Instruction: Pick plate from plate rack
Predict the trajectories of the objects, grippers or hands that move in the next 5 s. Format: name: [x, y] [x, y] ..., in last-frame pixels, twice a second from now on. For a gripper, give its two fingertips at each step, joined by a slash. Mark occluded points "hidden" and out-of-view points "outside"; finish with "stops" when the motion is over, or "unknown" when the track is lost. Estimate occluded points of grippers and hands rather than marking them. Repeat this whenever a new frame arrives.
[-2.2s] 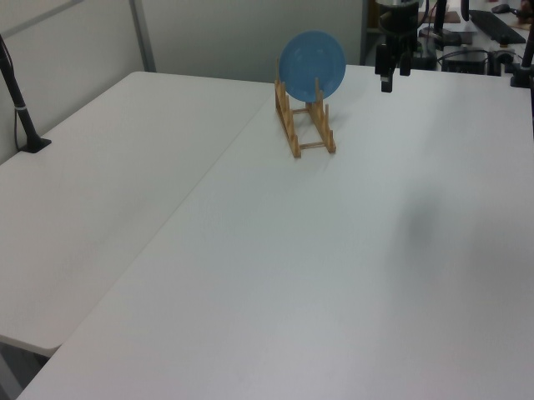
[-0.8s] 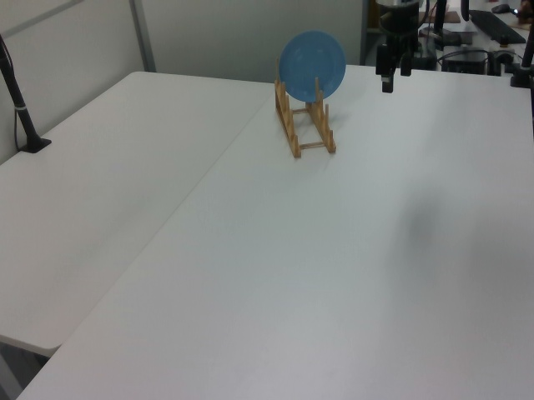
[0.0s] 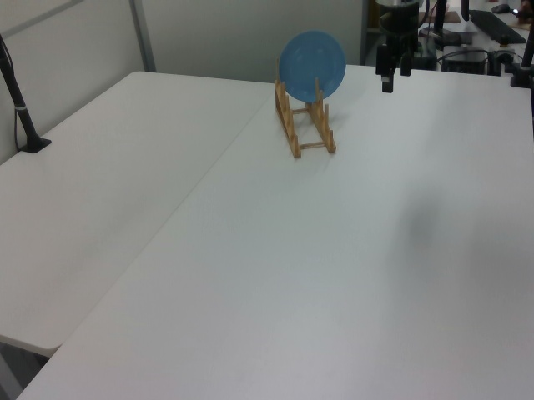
gripper: [405, 77]/[388, 92] [405, 77]/[388, 92] [405, 77]/[388, 92] [406, 77]/[389, 92] [407, 77]/[390, 92] [407, 77]/[390, 92] [407, 77]/[390, 92] [399, 65]/[381, 80] [367, 41]/[350, 60] [338, 27]/[324, 46] [328, 13]/[315, 33]

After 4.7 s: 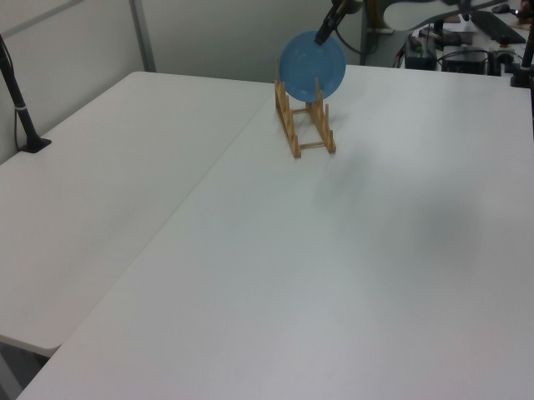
blue plate: [312, 67] [312, 67] [312, 67] [312, 67] [308, 65] [303, 58] [299, 30] [288, 12] [334, 106] [377, 177] [396, 189]
gripper: [333, 23]/[319, 43] [326, 14]/[313, 34] [323, 24]/[313, 42] [329, 27]/[321, 41] [325, 31]/[321, 39] [321, 30]/[321, 32] [320, 5]/[319, 6] outside [328, 114]/[327, 114] [386, 156]/[386, 156] [394, 165]/[394, 166]

